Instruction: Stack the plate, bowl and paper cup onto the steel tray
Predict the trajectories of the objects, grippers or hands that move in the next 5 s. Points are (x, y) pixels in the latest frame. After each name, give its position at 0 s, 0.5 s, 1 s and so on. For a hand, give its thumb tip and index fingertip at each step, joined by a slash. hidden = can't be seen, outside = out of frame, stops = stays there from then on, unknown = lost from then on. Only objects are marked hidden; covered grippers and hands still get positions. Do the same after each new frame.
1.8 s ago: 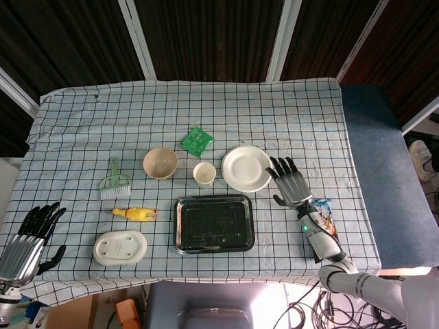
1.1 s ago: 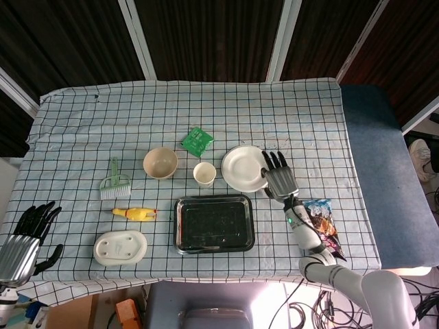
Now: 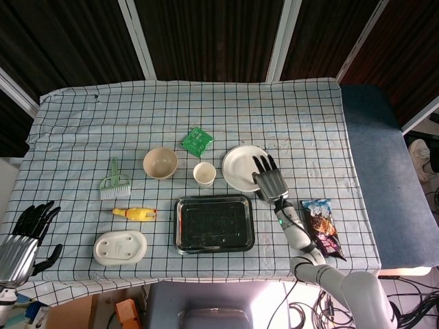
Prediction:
white plate: (247, 168) (240, 181) (219, 209) (206, 225) (209, 226) stops
left robot hand: (60, 245)/(60, 208) (59, 244)/(59, 207) (60, 245)/(59, 208) (59, 246)/(58, 209) (58, 247)/(57, 210) (62, 248)/(62, 211) (97, 243)/(104, 208) (146, 221)/(157, 193) (167, 195)/(176, 171) (164, 188)/(169, 172) (162, 181)/(164, 172)
right robot hand: (257, 191)/(254, 176) (253, 198)/(250, 187) (234, 227)/(228, 216) (222, 245)/(213, 234) (226, 244)/(209, 223) (245, 232)/(231, 207) (314, 249)/(307, 204) (362, 249)/(363, 206) (371, 247)/(375, 206) (372, 250)/(374, 209) (372, 253)/(372, 211)

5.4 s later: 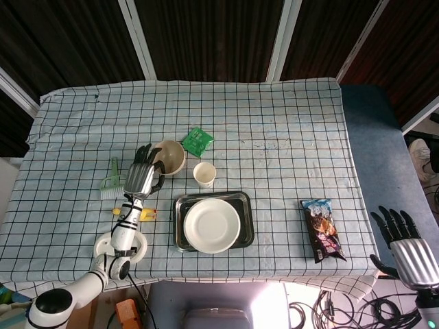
beige bowl: (167, 158) (180, 178) (202, 227) (217, 225) (219, 223) stops
white paper cup: (204, 175) (204, 175) (204, 175) (204, 175) (204, 175) (204, 175) (204, 175) (204, 175) (204, 175) (206, 174) (211, 182)
left robot hand: (163, 176)/(164, 169) (171, 197)/(173, 191) (191, 247)/(195, 240) (206, 243)/(209, 236) (198, 236)/(210, 216) (155, 235)/(168, 204) (77, 235)/(75, 202) (53, 237)/(47, 203) (49, 236)/(42, 203) stops
right robot hand: (371, 256)/(371, 212) (363, 258)/(361, 215) (364, 261)/(362, 219) (366, 264)/(363, 221) (365, 263)/(364, 220) (352, 246)/(350, 204) (295, 202)/(287, 167) (237, 188)/(230, 164) (216, 189)/(210, 171) (211, 186)/(208, 174) (213, 194)/(211, 183)

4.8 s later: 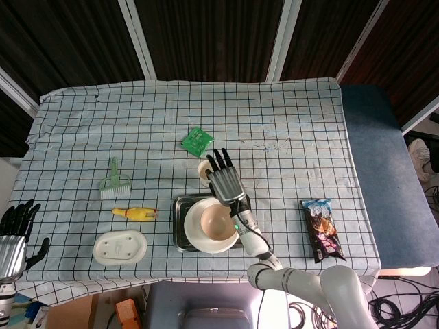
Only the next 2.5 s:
white paper cup: (209, 173) (213, 195) (221, 212) (221, 221) stops
left robot hand: (47, 239)/(40, 204) (51, 239)/(45, 205) (54, 239)/(48, 205) (55, 240)/(50, 206) (54, 242)/(49, 208) (54, 246)/(50, 211)
right robot hand: (210, 184)/(208, 173) (219, 208)/(216, 199) (226, 225)/(222, 216) (226, 233)/(221, 222) (235, 232)/(224, 214) (247, 231)/(229, 204)

